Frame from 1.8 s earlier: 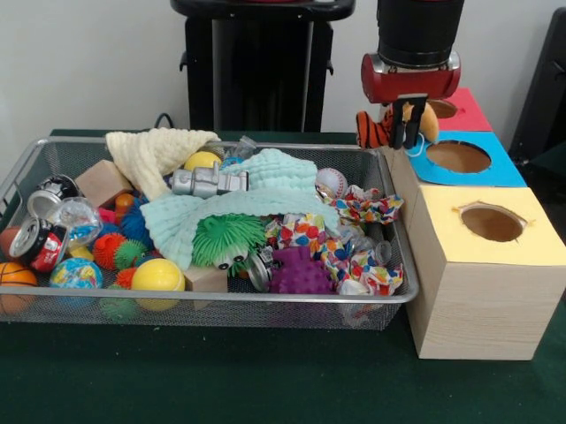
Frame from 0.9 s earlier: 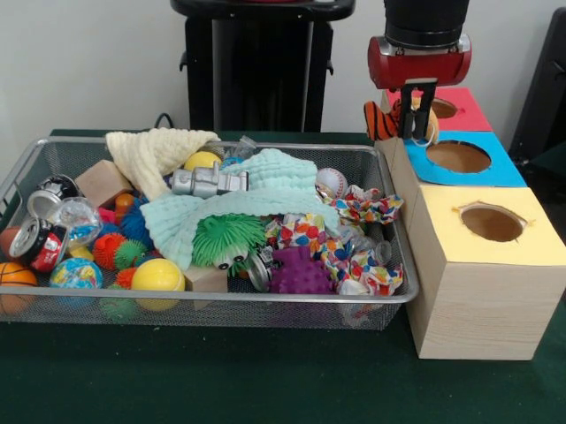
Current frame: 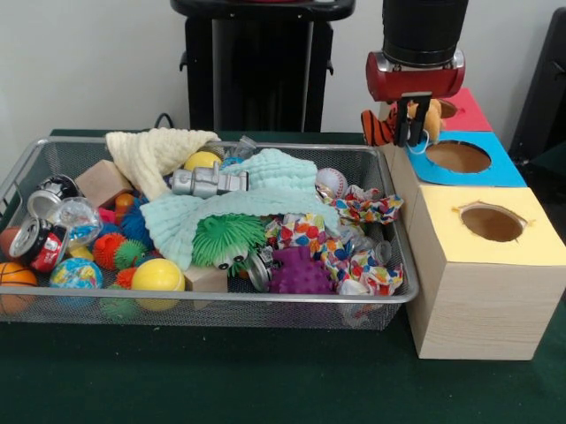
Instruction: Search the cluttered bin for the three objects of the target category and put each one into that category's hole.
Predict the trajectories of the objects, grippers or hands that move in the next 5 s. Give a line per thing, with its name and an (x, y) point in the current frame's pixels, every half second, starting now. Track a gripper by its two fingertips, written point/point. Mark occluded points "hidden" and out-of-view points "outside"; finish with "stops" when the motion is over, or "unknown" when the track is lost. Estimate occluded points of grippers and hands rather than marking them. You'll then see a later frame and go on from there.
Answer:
orange striped tiger plush: (391, 127) (398, 112) (394, 102) (396, 99) (398, 95) (395, 96) (370, 97) (359, 79) (370, 82) (378, 75) (405, 67)
tan plush animal: (417, 120) (430, 112) (431, 110) (436, 109) stops
gripper: (403, 145)/(403, 145) (409, 129)/(409, 129) (405, 119)/(405, 119) (401, 113)/(401, 113) (409, 113)/(409, 113) (409, 113)/(409, 113) (378, 115)/(378, 115) (369, 97)/(369, 97) (384, 99)/(384, 99) (390, 93)/(390, 93) (420, 85)/(420, 85)

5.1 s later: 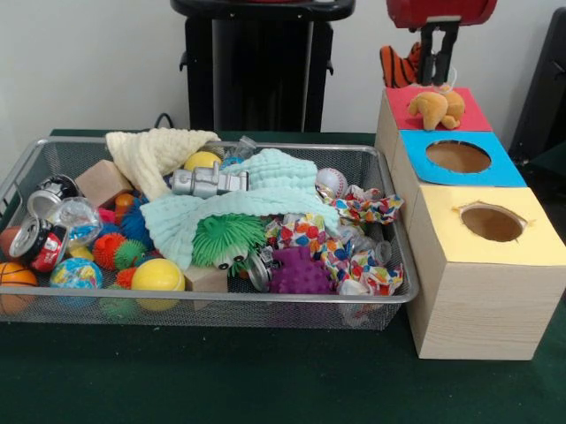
orange striped tiger plush: (411, 65) (454, 67) (452, 84) (438, 105) (428, 120) (431, 119) (429, 111) (423, 107) (424, 105) (440, 105) (445, 103)
gripper: (427, 84)/(427, 84) (469, 84)/(469, 84) (468, 99)/(468, 99) (449, 125)/(449, 125) (441, 139)/(441, 139) (444, 138)/(444, 138) (442, 131)/(442, 131) (436, 123)/(436, 123) (437, 122)/(437, 122) (454, 122)/(454, 122) (459, 121)/(459, 121)

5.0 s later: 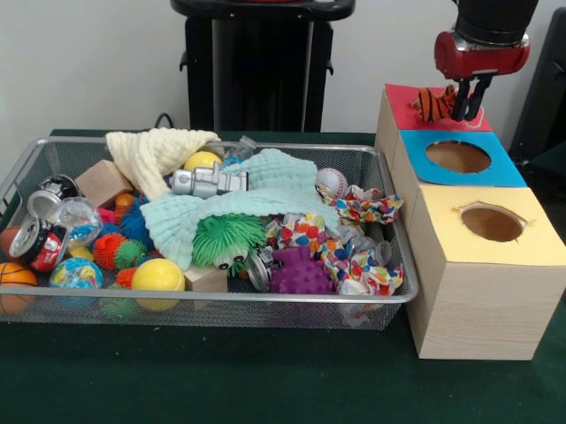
orange striped tiger plush: (445, 103) (437, 108) (425, 109) (417, 101) (419, 92) (439, 86) (440, 86) (426, 99) (427, 103) stops
gripper: (459, 121)/(459, 121) (450, 126)/(450, 126) (435, 128)/(435, 128) (425, 119)/(425, 119) (429, 108)/(429, 108) (453, 101)/(453, 101) (455, 101)/(455, 101) (430, 124)/(430, 124) (420, 132)/(420, 132) stops

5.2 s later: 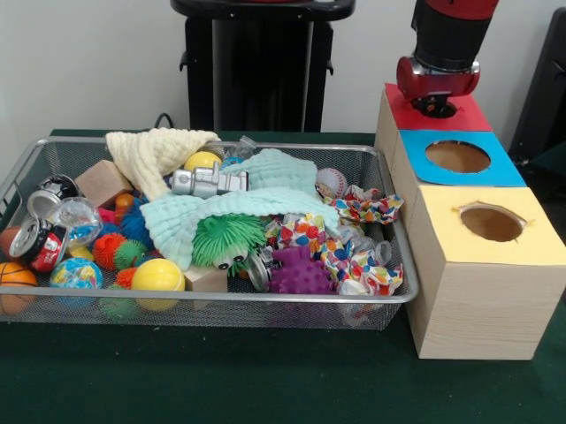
orange striped tiger plush: (428, 104) (426, 102) (426, 102) (425, 101) (421, 96) (419, 93) (419, 92) (422, 94) (425, 97) stops
gripper: (419, 135)/(419, 135) (436, 132)/(417, 133) (436, 132)/(416, 133) (435, 128)/(416, 129) (423, 124)/(423, 124) (423, 119)/(423, 119) (423, 117)/(423, 117) (441, 115)/(420, 117) stops

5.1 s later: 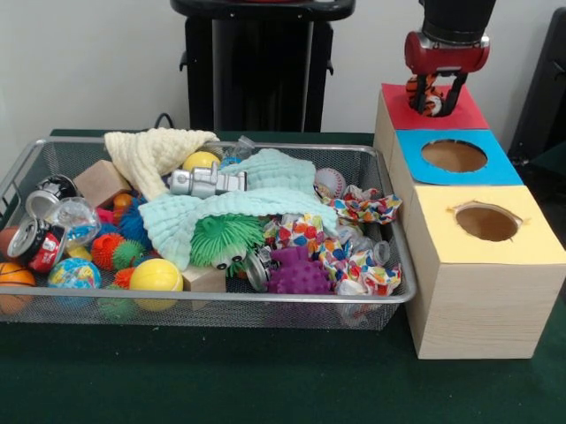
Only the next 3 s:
gripper: (439, 113)/(418, 115) (430, 77)/(404, 77) (425, 68)/(398, 68) (425, 68)/(397, 68) (391, 69)/(361, 68) (292, 80)/(258, 75) (250, 96)/(217, 90)

